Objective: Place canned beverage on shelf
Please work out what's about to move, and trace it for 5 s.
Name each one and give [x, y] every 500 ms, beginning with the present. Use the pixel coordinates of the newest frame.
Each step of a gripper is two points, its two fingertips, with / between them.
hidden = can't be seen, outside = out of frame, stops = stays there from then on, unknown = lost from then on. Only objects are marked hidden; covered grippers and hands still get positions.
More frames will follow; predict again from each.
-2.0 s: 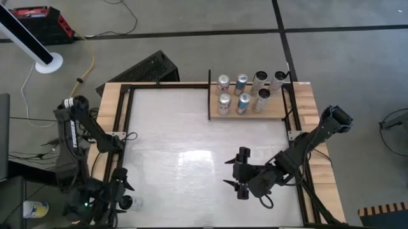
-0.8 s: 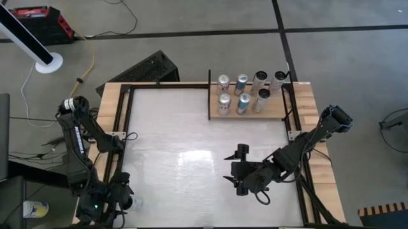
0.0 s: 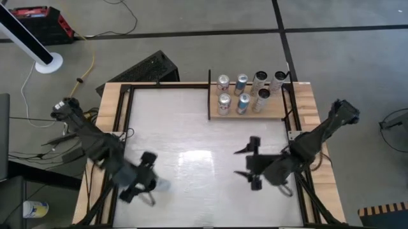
silver can with black top: [158, 184] [195, 150] [206, 144] [208, 147] stops
robot's left gripper: [155, 182]/[149, 194] [197, 141]/[193, 152] [212, 139]/[207, 149] [211, 139]/[206, 152] [199, 133]/[195, 148] [178, 129]/[176, 143] [168, 126]/[167, 141] stops
robot's right gripper: [233, 173]/[232, 155] [245, 146]/[249, 130] [248, 148]/[251, 131] [249, 147]/[253, 131] [249, 149]/[252, 132] [232, 157]/[235, 141] [210, 157]/[213, 142] [204, 148]/[209, 134] stops

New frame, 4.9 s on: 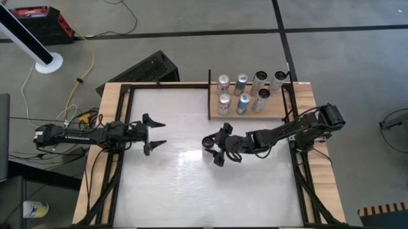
silver can with black top: [208, 147] [212, 144] [246, 128] [268, 119] [277, 111] [282, 106] [281, 103] [280, 101] stops
robot's right gripper: [204, 149]/[209, 136] [208, 145]/[211, 134] [242, 127]/[249, 118] [264, 116]/[273, 109] [276, 105]/[287, 99] [278, 101]/[289, 96] [279, 97]/[290, 93] [275, 95]/[286, 91] stops

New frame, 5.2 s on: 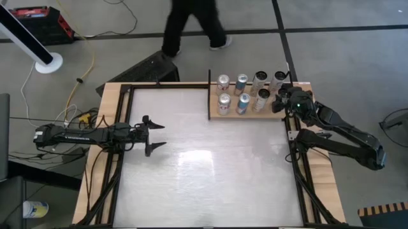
robot's left gripper: [165, 128]/[167, 143] [165, 128]/[167, 143] [165, 128]/[167, 142] [164, 121]/[167, 135] [163, 117]/[167, 132] [160, 112]/[165, 126] [155, 111]/[159, 123] [155, 114]/[158, 127] [157, 117]/[160, 131] [159, 129]/[159, 129] [160, 133]/[160, 133]
robot's right gripper: [276, 94]/[289, 90] [276, 91]/[290, 87] [264, 98]/[274, 90] [252, 132]/[255, 123] [249, 129]/[250, 125] [248, 138]/[248, 137] [253, 138]/[253, 138] stops

